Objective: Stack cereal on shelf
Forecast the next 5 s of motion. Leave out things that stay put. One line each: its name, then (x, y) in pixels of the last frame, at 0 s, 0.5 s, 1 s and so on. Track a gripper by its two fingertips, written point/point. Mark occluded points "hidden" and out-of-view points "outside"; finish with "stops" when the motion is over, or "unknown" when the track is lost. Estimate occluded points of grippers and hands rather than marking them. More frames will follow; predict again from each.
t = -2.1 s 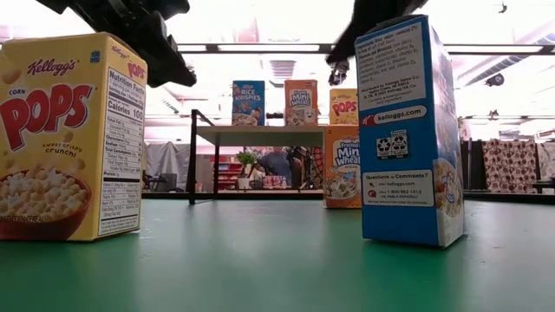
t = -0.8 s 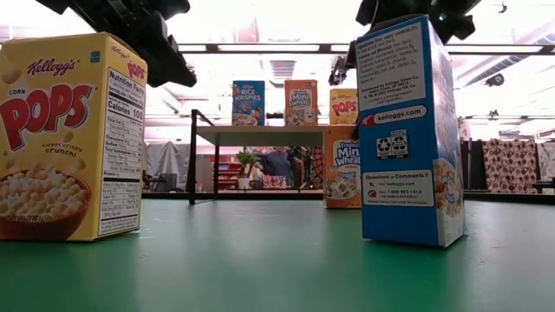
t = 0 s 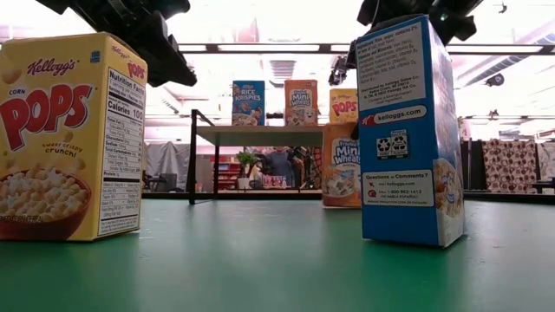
orange Mini Wheats cereal box: (348, 166) (332, 112) (306, 69) (296, 70) (299, 86) (300, 93) stops
robot's left gripper: (194, 83)/(194, 83) (195, 82)/(195, 82) (195, 82)/(195, 82) (195, 81)/(195, 81) (195, 81)/(195, 81) (196, 80)/(196, 80) (197, 79)/(197, 79) (197, 79)/(197, 79) (205, 77)/(205, 77) stops
robot's right gripper: (352, 137)/(351, 137) (340, 89)/(340, 93) (313, 31)/(313, 36) (301, 68)/(301, 69) (302, 66)/(303, 68) (302, 73)/(302, 74) (302, 74)/(303, 76) (300, 67)/(302, 70) (294, 31)/(293, 36) (299, 93)/(299, 92) (297, 98)/(297, 98)

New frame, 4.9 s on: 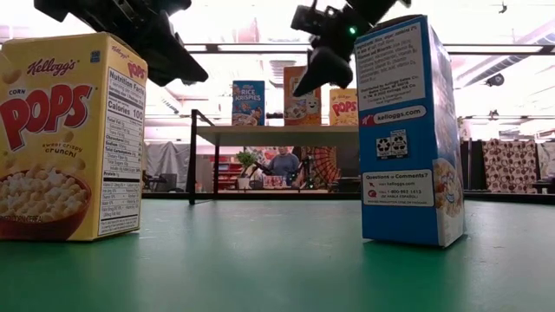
robot's left gripper: (205, 79)/(205, 79) (206, 77)/(206, 77) (207, 77)/(207, 77) (207, 77)/(207, 77) (207, 77)/(207, 77) (207, 77)/(207, 77) (210, 72)/(210, 72) (213, 66)/(213, 66) (174, 4)/(174, 4) outside (91, 54)/(66, 27)
robot's right gripper: (294, 95)/(294, 95) (296, 117)/(296, 117) (297, 117)/(297, 117) (304, 124)/(304, 124) (306, 114)/(306, 114) (308, 111)/(308, 111) (300, 74)/(300, 74) (300, 52)/(300, 52) (302, 33)/(302, 33) (331, 19)/(331, 19) (338, 12)/(338, 12)

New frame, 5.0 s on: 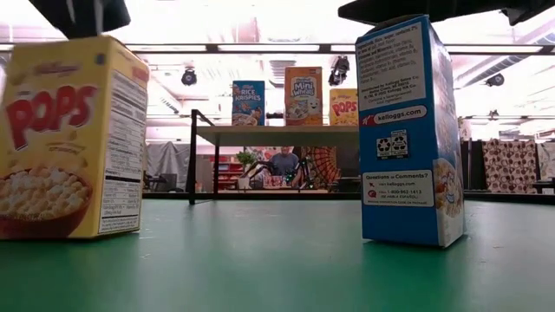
yellow Corn Pops cereal box: (73, 140) (79, 140) (51, 172) (43, 192) (49, 201) (55, 208) (63, 206) (84, 204) (115, 202) (121, 200) (121, 200)
robot's left gripper: (91, 54)/(66, 27) (107, 60)/(50, 8) (110, 82)/(62, 52) (101, 74)/(49, 34) outside (82, 141)/(79, 142) (108, 61)/(108, 61) (108, 154)/(108, 154) (154, 173)/(154, 173) (77, 119)/(77, 119) (124, 161)/(124, 161)
robot's right gripper: (338, 12)/(338, 12) (339, 8)/(339, 8) (339, 8)/(339, 8) (339, 9)/(339, 9) (339, 10)/(339, 10) outside (343, 15)/(343, 15) (311, 22)/(311, 22) stops

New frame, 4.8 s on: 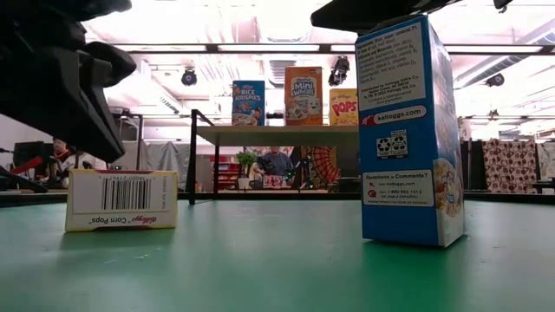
yellow Corn Pops cereal box: (121, 200) (121, 200) (121, 176) (125, 175) (130, 195) (137, 199) (144, 199) (152, 199) (150, 194) (144, 168) (149, 144)
robot's left gripper: (118, 155)/(118, 155) (129, 153)/(129, 153) (130, 175)/(130, 175) (109, 189)/(109, 189) (91, 189)/(91, 189) (108, 172)/(108, 172) (83, 181)/(83, 181) (118, 149)/(118, 149) (108, 177)/(108, 177) (123, 170)/(123, 170) (101, 189)/(101, 189)

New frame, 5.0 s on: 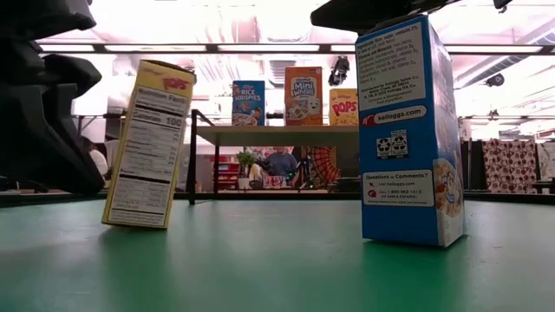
yellow Corn Pops cereal box: (149, 144) (147, 144) (141, 144) (137, 144) (136, 145) (140, 145) (151, 147) (162, 148) (164, 150) stops
robot's left gripper: (101, 189)/(101, 189) (74, 198)/(74, 198) (68, 124)/(68, 124) (59, 20)/(59, 20) (17, 100)/(17, 100) (29, 146)/(29, 146) (110, 163)/(110, 163) (144, 168)/(144, 168) (146, 169)/(146, 169) (151, 164)/(151, 164) (152, 162)/(152, 162)
robot's right gripper: (312, 18)/(312, 18) (312, 18)/(312, 18) (308, 6)/(308, 6) outside (226, 40)/(226, 40) (212, 48)/(227, 65) (195, 43)/(225, 76) (189, 37)/(220, 70) (155, 72)/(188, 94) (144, 59)/(176, 77) (146, 46)/(174, 58)

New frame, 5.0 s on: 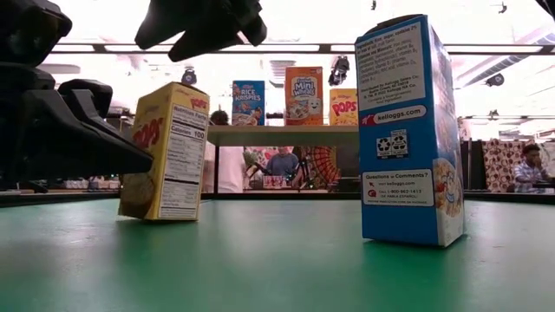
yellow Corn Pops cereal box: (165, 153) (164, 154) (163, 154) (162, 154) (161, 154) (162, 155) (163, 155) (162, 156) (158, 149) (162, 143) (206, 98)
robot's left gripper: (152, 162)/(152, 162) (155, 153)/(155, 153) (177, 147)/(177, 147) (193, 138)/(193, 138) (142, 96)/(142, 96) (91, 34)/(91, 34) (88, 33)/(88, 33) (87, 33)/(87, 33) (87, 33)/(87, 33) (87, 32)/(87, 32) (78, 24)/(78, 24)
robot's right gripper: (146, 45)/(173, 58) (143, 72)/(173, 82) (154, 87)/(187, 95) (154, 78)/(186, 87) (148, 76)/(179, 87) (144, 89)/(177, 97) (153, 100)/(184, 106) (157, 101)/(181, 105) (154, 91)/(177, 97) (155, 87)/(178, 94) (184, 39)/(202, 50)

